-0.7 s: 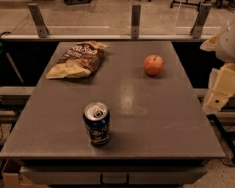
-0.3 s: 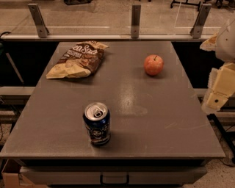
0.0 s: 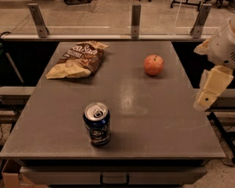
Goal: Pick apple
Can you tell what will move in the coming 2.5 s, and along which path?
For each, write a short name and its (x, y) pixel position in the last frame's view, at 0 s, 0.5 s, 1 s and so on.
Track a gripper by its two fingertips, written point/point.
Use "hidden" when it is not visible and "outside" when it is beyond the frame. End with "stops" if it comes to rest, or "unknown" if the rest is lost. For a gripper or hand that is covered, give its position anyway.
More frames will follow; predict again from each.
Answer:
robot gripper: (198, 109)/(195, 51) (177, 103)/(178, 55) (164, 95)/(169, 54) (155, 87)/(164, 50) (150, 79)/(158, 54) (148, 74)/(155, 59)

